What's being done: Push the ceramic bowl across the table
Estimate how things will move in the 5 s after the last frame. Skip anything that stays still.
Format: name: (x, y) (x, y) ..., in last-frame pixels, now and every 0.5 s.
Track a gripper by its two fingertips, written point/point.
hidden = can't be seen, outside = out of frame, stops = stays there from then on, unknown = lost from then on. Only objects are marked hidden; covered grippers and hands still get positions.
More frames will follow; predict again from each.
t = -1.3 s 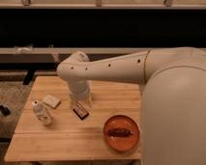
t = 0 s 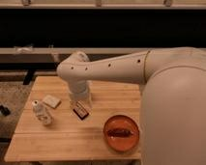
orange ceramic bowl: (121, 133) (121, 133) (121, 133) (121, 133) (121, 133) (121, 133) (119, 135) (124, 134) (127, 131) (126, 124) (124, 117)
dark brown wrapped snack bar: (120, 133) (120, 133) (120, 133) (120, 133) (120, 133) (120, 133) (121, 132) (126, 131) (129, 127) (127, 121) (125, 114)
robot's right gripper: (73, 108)/(93, 106) (73, 108)/(93, 106) (73, 108)/(93, 106) (73, 108)/(93, 106) (88, 115)/(108, 115) (103, 123)/(122, 127) (112, 120)/(129, 127) (114, 118)/(131, 125) (110, 112)/(126, 119) (107, 106)/(122, 112) (107, 100)/(122, 105)

